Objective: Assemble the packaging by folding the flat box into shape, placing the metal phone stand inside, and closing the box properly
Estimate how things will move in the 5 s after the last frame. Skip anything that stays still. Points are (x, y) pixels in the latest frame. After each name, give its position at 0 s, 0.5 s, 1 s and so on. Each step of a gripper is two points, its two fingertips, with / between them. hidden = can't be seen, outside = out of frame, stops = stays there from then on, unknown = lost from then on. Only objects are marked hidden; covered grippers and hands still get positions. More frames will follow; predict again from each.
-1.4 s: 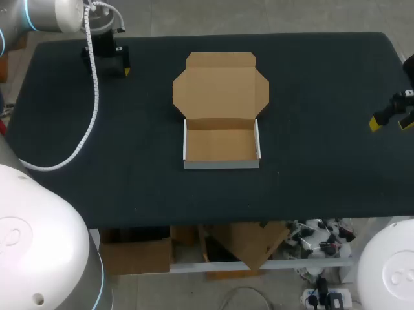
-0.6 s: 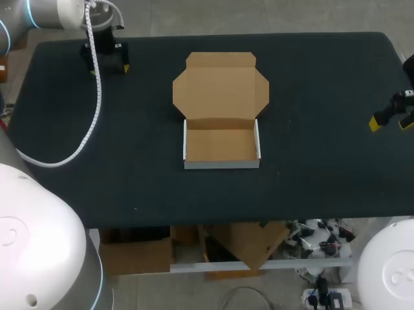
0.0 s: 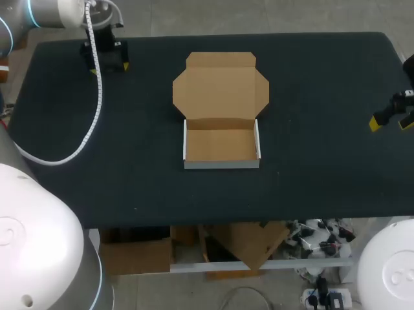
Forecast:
dark metal phone stand: (109, 65) (109, 65) (109, 65) (109, 65) (109, 65) (108, 65) (108, 65) (107, 66) (105, 69) (102, 73) (101, 77)
left gripper: (95, 74)/(125, 71) (96, 74)/(124, 71) (96, 73)/(123, 70) (97, 73)/(123, 70) (97, 73)/(122, 70) (97, 73)/(121, 70) (97, 73)/(121, 70) (96, 72)/(120, 70) (95, 76)/(118, 74) (92, 80)/(115, 78) (91, 85)/(114, 83)
right gripper: (371, 130)/(400, 128) (371, 130)/(400, 128) (371, 130)/(400, 128) (371, 130)/(400, 128) (371, 130)/(400, 128) (371, 130)/(400, 128) (371, 130)/(400, 128) (371, 130)/(400, 128) (369, 130)/(392, 129) (367, 129)/(382, 130) (365, 133)/(373, 131)

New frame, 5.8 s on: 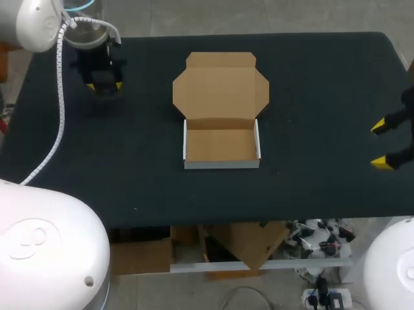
dark metal phone stand: (104, 83) (105, 84) (106, 84) (106, 84) (107, 84) (117, 91) (128, 98) (143, 104) (165, 111) (185, 120) (198, 129)
left gripper: (94, 90)/(118, 89) (95, 91)/(119, 90) (96, 91)/(120, 90) (96, 91)/(120, 90) (97, 91)/(121, 90) (107, 97)/(132, 97) (117, 103)/(142, 104) (132, 108)/(157, 110) (153, 113)/(178, 117) (173, 120)/(198, 124) (186, 130)/(211, 135)
right gripper: (371, 163)/(371, 131) (360, 163)/(360, 132) (349, 163)/(349, 134) (340, 164)/(342, 134) stops

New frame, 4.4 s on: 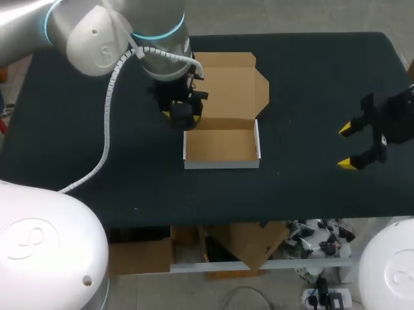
dark metal phone stand: (182, 118) (195, 127) (208, 137) (215, 142) (217, 142) (220, 143) stops
left gripper: (170, 118)/(195, 122) (183, 128)/(208, 133) (196, 139)/(221, 143) (203, 143)/(227, 148) (206, 143)/(230, 148) (209, 143)/(232, 149) (210, 143)/(234, 150) (208, 144)/(237, 151) (206, 146)/(239, 151) (206, 148)/(240, 152) (207, 151)/(242, 152)

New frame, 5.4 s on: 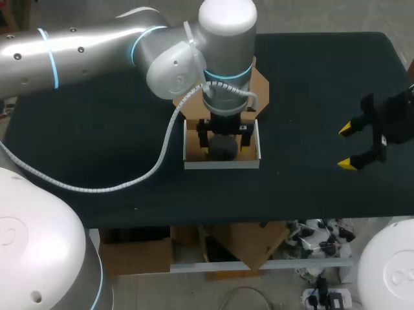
cardboard mailer box: (221, 111) (221, 112) (220, 116) (218, 124) (218, 129) stops
dark metal phone stand: (223, 145) (223, 147) (222, 151) (222, 158) (221, 163) stops
left gripper: (207, 153)/(243, 152) (206, 159)/(243, 158) (206, 168)/(244, 166) (205, 177)/(243, 175) (203, 183)/(243, 181) (204, 170)/(242, 169) (188, 147)/(225, 149) (168, 124)/(204, 131) (154, 109)/(182, 117) (152, 106)/(175, 113) (153, 105)/(172, 113)

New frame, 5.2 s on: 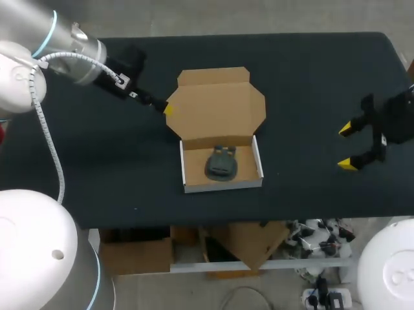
left gripper: (153, 106)/(171, 114) (146, 100)/(161, 114) (151, 100)/(164, 111) (156, 99)/(167, 109) (162, 99)/(171, 107) (169, 101)/(178, 108) (174, 103)/(183, 110) (177, 104)/(186, 110) (179, 106)/(188, 112) (182, 109)/(188, 113) (185, 111)/(188, 113)
right gripper: (338, 164)/(338, 134) (338, 164)/(338, 134) (338, 164)/(338, 134) (338, 164)/(338, 134) (338, 164)/(338, 134) (338, 164)/(338, 134) (337, 161)/(337, 131) (334, 154)/(332, 123) (331, 147)/(329, 116) (330, 145)/(327, 114) (330, 144)/(326, 113)

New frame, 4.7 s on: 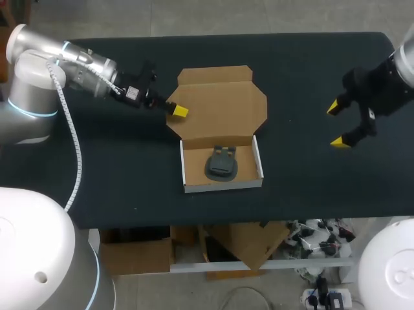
cardboard mailer box: (218, 129) (218, 129) (218, 130) (219, 130) (219, 130) (219, 130) (220, 132) (220, 134) (220, 137) stops
left gripper: (183, 110)/(188, 114) (186, 111)/(189, 113) (188, 112)/(189, 113) (188, 113)/(190, 114) (188, 113)/(190, 114) (188, 113)/(190, 114) (188, 115)/(190, 116) (188, 117)/(190, 118) (189, 120)/(190, 121) stops
right gripper: (330, 144)/(327, 113) (330, 144)/(326, 113) (329, 144)/(325, 113) (326, 137)/(322, 106) (322, 126)/(316, 95) (317, 115)/(310, 85) (313, 110)/(304, 80) (308, 105)/(298, 77) (303, 104)/(292, 76) (298, 102)/(287, 75) (296, 101)/(285, 74)

